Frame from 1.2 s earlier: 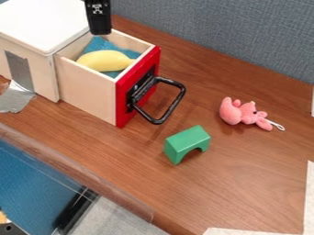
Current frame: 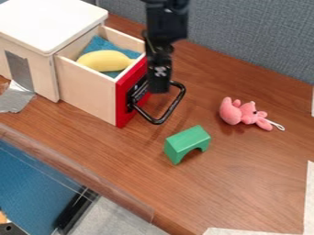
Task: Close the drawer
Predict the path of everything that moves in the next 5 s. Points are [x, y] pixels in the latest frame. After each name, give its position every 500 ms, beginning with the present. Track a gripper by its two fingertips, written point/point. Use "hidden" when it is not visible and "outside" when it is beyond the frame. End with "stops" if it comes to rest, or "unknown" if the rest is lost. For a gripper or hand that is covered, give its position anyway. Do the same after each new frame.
wooden drawer with red front: [113, 76] [113, 76] [113, 76] [113, 76] [108, 73] [98, 69] [86, 64] [75, 59] [63, 53] [63, 53] [58, 52]
yellow banana: [105, 60] [105, 60] [105, 60] [105, 60] [100, 59] [90, 55] [79, 51] [70, 47] hidden hidden hidden
blue cloth: [108, 57] [108, 57] [108, 57] [108, 57] [103, 55] [93, 52] [82, 47] [73, 43] hidden hidden hidden
black robot gripper: [158, 92]/[161, 89] [188, 115]/[190, 112] [188, 132]/[191, 129] [182, 139]/[184, 136] [170, 137]/[173, 134] [156, 133]/[159, 130] [143, 126]/[146, 123] [127, 116]/[130, 113] [102, 100]/[104, 97] [93, 96]/[96, 93] [87, 91]/[90, 88]

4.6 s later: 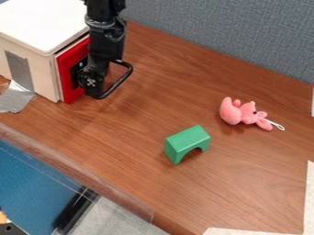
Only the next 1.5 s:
wooden drawer with red front: [63, 53] [58, 51] stops
black robot gripper: [92, 95]/[95, 92] [89, 90]/[92, 87] [98, 86]/[101, 83] [107, 82]/[110, 79]

